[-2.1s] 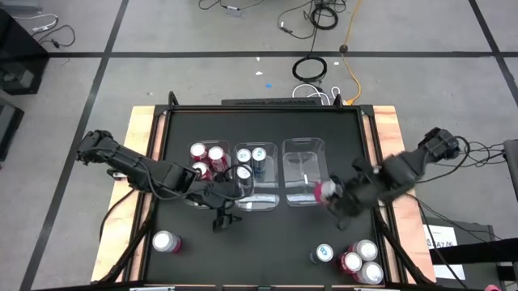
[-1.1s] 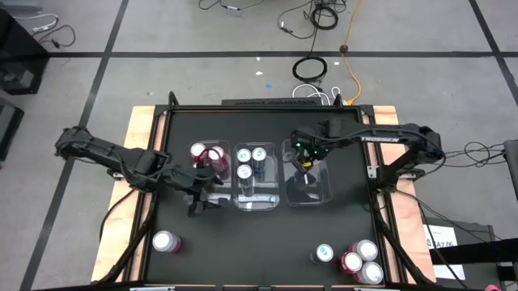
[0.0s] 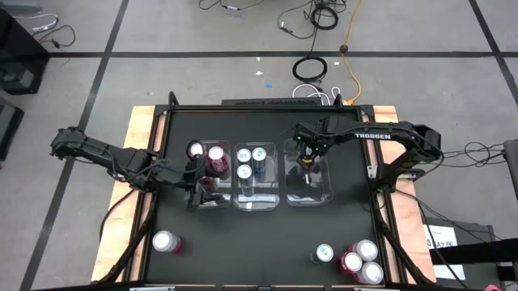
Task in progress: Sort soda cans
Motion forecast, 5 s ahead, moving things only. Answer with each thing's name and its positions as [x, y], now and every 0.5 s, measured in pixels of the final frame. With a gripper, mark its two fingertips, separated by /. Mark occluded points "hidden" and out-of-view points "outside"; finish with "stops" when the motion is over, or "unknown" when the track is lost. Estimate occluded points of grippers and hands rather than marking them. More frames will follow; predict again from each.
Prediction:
left gripper: [220, 198]/[220, 174] [216, 197]/[217, 173] [212, 196]/[213, 172] stops
right gripper: [299, 166]/[306, 149] [303, 168]/[307, 146] [306, 170]/[308, 144] [310, 178]/[309, 149] [321, 207]/[315, 182] [355, 245]/[341, 226] [359, 256]/[344, 239] [361, 258]/[346, 242] [358, 257]/[344, 240] [348, 254]/[335, 236] [338, 257]/[325, 237]

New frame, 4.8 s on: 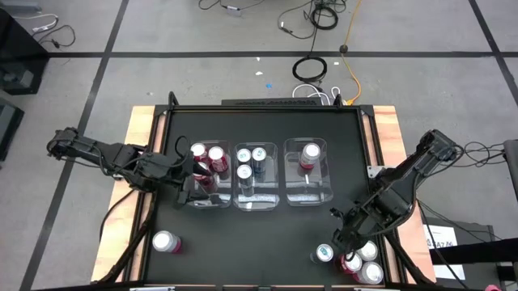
slim silver can: [321, 254] [321, 254] hidden hidden hidden hidden hidden hidden [309, 226] [288, 191] [272, 184]
right gripper: [344, 253]/[331, 234] [329, 262]/[316, 242] [324, 264]/[310, 244] [321, 266]/[306, 245] [319, 265]/[308, 248] [319, 262]/[310, 249] [318, 261]/[310, 249] [317, 260]/[309, 248] [309, 234]/[303, 222] [285, 199]/[283, 185] [269, 192]/[268, 178]

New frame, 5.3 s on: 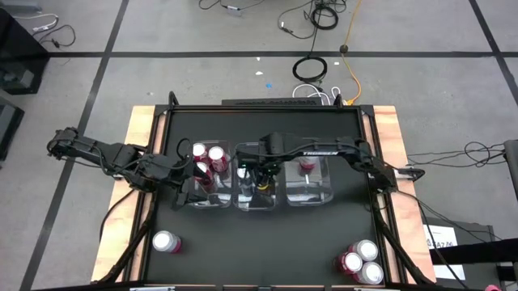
right gripper: [259, 188]/[259, 174] [259, 187]/[259, 173] [259, 186]/[259, 172] [259, 187]/[259, 171] [259, 188]/[259, 169] [259, 188]/[259, 167] [259, 188]/[258, 164] [272, 199]/[269, 175] [292, 222]/[287, 199] [308, 234]/[301, 212] [324, 247]/[315, 224]

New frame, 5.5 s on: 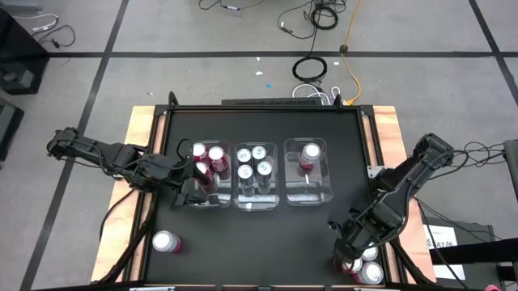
red soda can: [349, 262] [349, 262] [349, 262] [349, 262] [348, 262] hidden hidden hidden hidden hidden [267, 231]
right gripper: [340, 259]/[329, 237] [341, 265]/[330, 244] [343, 272]/[331, 251] [345, 274]/[333, 256] [344, 273]/[335, 258] [338, 268]/[329, 254] [329, 262]/[321, 247] [308, 242]/[300, 226] [283, 239]/[277, 223] [265, 242]/[261, 225] [263, 242]/[260, 225]

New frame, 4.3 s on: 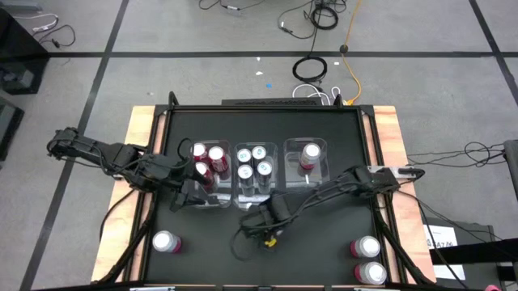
left gripper: [205, 202]/[207, 181] [205, 203]/[206, 182] [205, 203]/[206, 182] [205, 203]/[206, 182] [205, 203]/[206, 182] [207, 198]/[209, 177] [214, 187]/[212, 163] [221, 187]/[217, 162] [234, 201]/[230, 174] [256, 227]/[254, 198] [272, 241]/[272, 211]
right gripper: [266, 242]/[261, 225] [263, 242]/[260, 225] [263, 242]/[260, 225] [263, 245]/[258, 222] [261, 246]/[256, 220] [264, 242]/[257, 215] [266, 241]/[258, 214] [270, 240]/[263, 213] [284, 239]/[281, 212] [304, 236]/[310, 213] [314, 241]/[316, 216]

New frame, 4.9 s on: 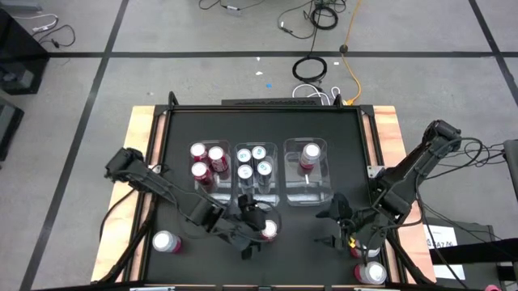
red soda can: [268, 231] [268, 231] [268, 231] [268, 231] [268, 231] [267, 230] [264, 224] [260, 218] [240, 201] [205, 174] [210, 177]
left gripper: [271, 240]/[271, 210] [274, 244]/[274, 214] [276, 245]/[276, 218] [275, 243]/[275, 220] [275, 242]/[275, 222] [274, 240]/[274, 223] [269, 235]/[271, 217] [265, 229]/[268, 211] [242, 212]/[247, 194] [207, 186]/[213, 167] [213, 188]/[218, 170]
right gripper: [314, 240]/[316, 216] [315, 243]/[316, 218] [316, 244]/[316, 219] [316, 245]/[316, 219] [316, 245]/[316, 219] [316, 245]/[316, 219] [316, 245]/[316, 219] [316, 244]/[316, 219] [316, 244]/[316, 219] [314, 240]/[316, 215] [307, 231]/[312, 209]

